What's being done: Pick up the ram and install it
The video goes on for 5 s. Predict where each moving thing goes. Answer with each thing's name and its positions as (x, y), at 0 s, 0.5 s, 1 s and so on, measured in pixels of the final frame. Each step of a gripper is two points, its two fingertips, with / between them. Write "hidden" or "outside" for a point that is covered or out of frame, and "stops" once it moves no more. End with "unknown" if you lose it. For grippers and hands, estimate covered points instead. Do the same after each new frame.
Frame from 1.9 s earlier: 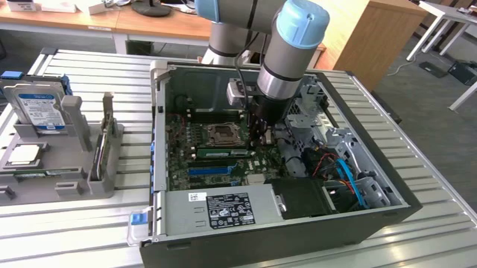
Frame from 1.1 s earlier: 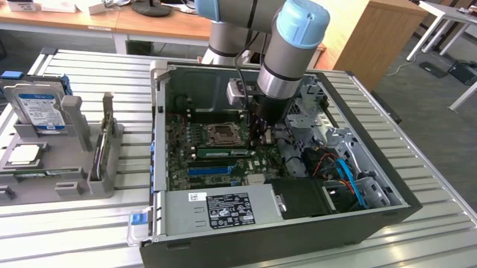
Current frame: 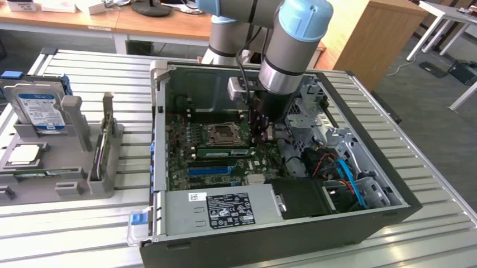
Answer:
robot gripper: (252, 144)/(256, 144) (251, 144)/(254, 144) (248, 145)/(251, 144) (243, 145)/(247, 144) (238, 145)/(242, 144) (233, 145)/(237, 144) (229, 146)/(233, 145) (224, 146)/(228, 145) (220, 147)/(224, 146) (217, 147)/(220, 146) (215, 148)/(218, 147)

